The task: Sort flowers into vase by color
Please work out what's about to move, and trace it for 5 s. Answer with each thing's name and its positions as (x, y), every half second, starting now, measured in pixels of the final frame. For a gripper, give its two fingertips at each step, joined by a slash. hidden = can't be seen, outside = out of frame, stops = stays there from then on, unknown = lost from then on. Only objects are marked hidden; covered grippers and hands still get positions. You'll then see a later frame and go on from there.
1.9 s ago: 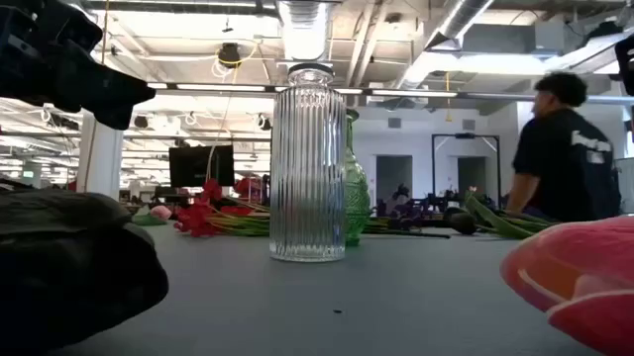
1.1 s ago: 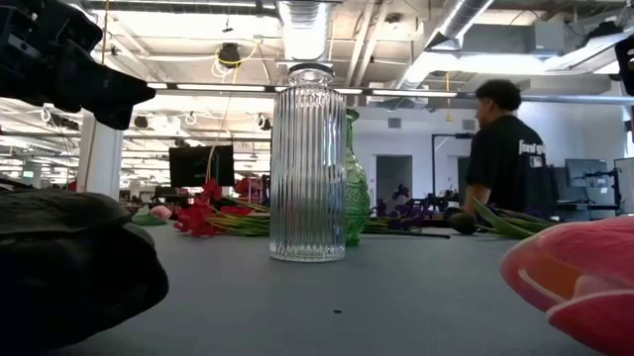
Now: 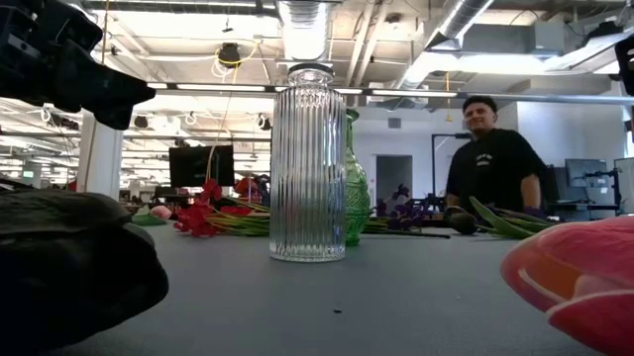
robot's left gripper: (152, 93)/(146, 89) (150, 93)/(144, 87) (153, 95)/(148, 88) (161, 72)/(156, 66) (205, 63)/(202, 58) (233, 73)/(232, 70) (217, 104)/(220, 101) (148, 138)/(157, 133) (111, 168)/(121, 167) (108, 188)/(99, 188) (92, 211)/(64, 209)
robot's right gripper: outside outside outside outside (512, 58)/(509, 60) (452, 75)/(450, 76) (428, 101)/(426, 103) (422, 118)/(419, 118) stops

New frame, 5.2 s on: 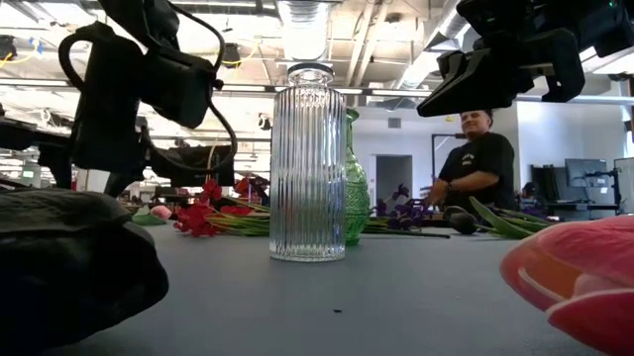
red flower bunch: hidden hidden hidden (107, 198) hidden hidden hidden hidden (325, 40) (318, 32) (316, 32)
robot's left gripper: (94, 216)/(65, 213) (86, 223)/(56, 218) (63, 240)/(32, 236) (95, 218)/(95, 218) (165, 115)/(165, 115) outside outside outside (314, 6)/(314, 6) (317, 30)/(317, 30) (317, 34)/(317, 34)
robot's right gripper: (422, 115)/(418, 115) (422, 115)/(418, 115) (421, 115)/(418, 115) (420, 113)/(417, 113) (421, 113)/(417, 113) (420, 113)/(417, 113) (421, 114)/(417, 113) (416, 128)/(414, 127) (427, 145)/(425, 144) (424, 140)/(422, 140) (424, 140)/(421, 140)

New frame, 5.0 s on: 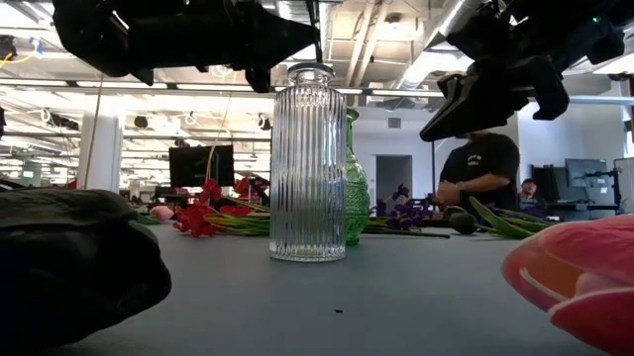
red flower bunch: (316, 32) (312, 30) (308, 32) (307, 36) (306, 39) (305, 43) stops
red flower bunch: (260, 218) (260, 218) (260, 218) (260, 218) (260, 218) (260, 218) (260, 218) (260, 218) (260, 218) (258, 218) (265, 178)
robot's left gripper: (317, 34)/(317, 34) (317, 55)/(316, 50) (320, 86)/(317, 72) (303, 90)/(296, 81) (264, 85)/(254, 80) (215, 78)/(205, 75) (227, 81)/(221, 77) (240, 99)/(236, 94) (247, 88)/(241, 82) stops
robot's right gripper: (424, 140)/(421, 140) (424, 140)/(422, 140) (424, 140)/(422, 140) (424, 140)/(422, 139) (424, 140)/(422, 139) (424, 140)/(422, 139) (414, 126)/(412, 126) (398, 134)/(397, 135) (387, 202)/(384, 200) (391, 246)/(388, 242) (387, 240)/(387, 240)

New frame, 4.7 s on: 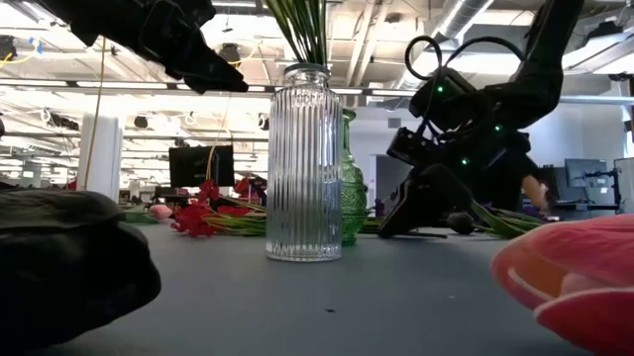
red flower bunch: (257, 218) (271, 152) (284, 86) (274, 49) (269, 43) (270, 42) (271, 42) (269, 39) (267, 37) (264, 31) (262, 26)
robot's left gripper: (246, 88)/(242, 81) (245, 88)/(239, 78) (251, 84)/(248, 72) (264, 91)/(267, 78) (299, 103)/(302, 89) (308, 90)/(312, 75) (309, 87)/(312, 73) (308, 78)/(310, 64) (309, 77)/(310, 72) (308, 74)/(308, 73) (282, 45)/(282, 45)
robot's right gripper: (393, 256)/(391, 254) (379, 210)/(380, 210) (349, 121)/(350, 123) (325, 99)/(326, 101) (320, 89)/(321, 91) (320, 86)/(321, 88) (322, 90)/(323, 92) (318, 98)/(319, 99) (316, 93)/(317, 95) (315, 89)/(319, 99) (354, 87)/(358, 101)

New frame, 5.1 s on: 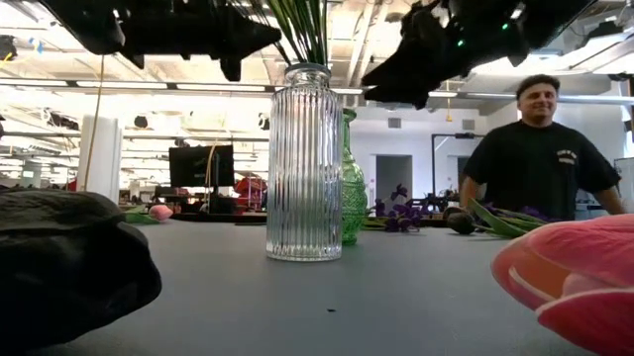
red flower bunch: (266, 24) (294, 35) (315, 42) (316, 42) (318, 42) (321, 42) (323, 42) (322, 42) (317, 44) (312, 47) (311, 49)
robot's left gripper: (279, 34)/(279, 34) (290, 21)/(290, 21) (315, 13)/(315, 13) (317, 8)/(317, 8) (323, 32)/(323, 32) (322, 39)/(322, 39) (326, 47)/(326, 47) (328, 56)/(321, 44) (306, 66)/(296, 54) (261, 66)/(247, 53) (205, 69)/(191, 57)
robot's right gripper: (364, 83)/(366, 99) (380, 72)/(380, 91) (385, 74)/(385, 93) (385, 75)/(385, 93) (385, 75)/(385, 93) (385, 74)/(385, 92) (385, 74)/(384, 92) (385, 74)/(384, 92) (386, 75)/(385, 93) (393, 82)/(392, 98) (418, 56)/(414, 76)

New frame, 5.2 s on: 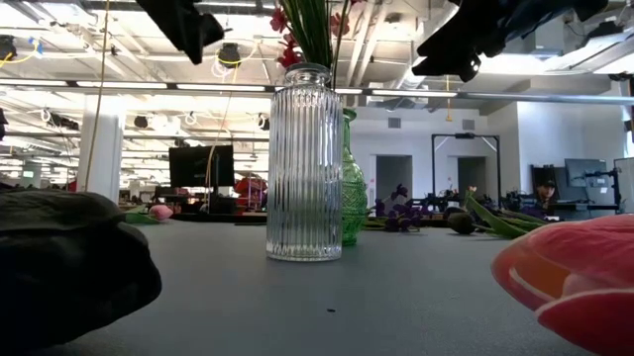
pink tulip: (145, 215) (145, 215) (145, 215) (145, 215) (145, 215) (145, 215) (145, 215) (167, 204) (224, 177) (271, 93) (295, 49)
robot's left gripper: (196, 61)/(183, 50) (210, 85)/(200, 78) (237, 112)/(231, 107) (223, 167)/(226, 166) (121, 188)/(127, 190) (107, 205)/(115, 208) (96, 219)/(103, 223) (103, 222)/(103, 222) (207, 181)/(207, 181) (278, 73)/(278, 73) (277, 65)/(277, 65)
robot's right gripper: (418, 56)/(414, 75) (410, 80)/(413, 94) (418, 111)/(426, 120) (417, 141)/(424, 150) (412, 141)/(416, 149) (415, 140)/(417, 149) (417, 140)/(418, 149) (418, 141)/(420, 150) (421, 140)/(421, 150) (409, 128)/(411, 140) (408, 125)/(409, 137)

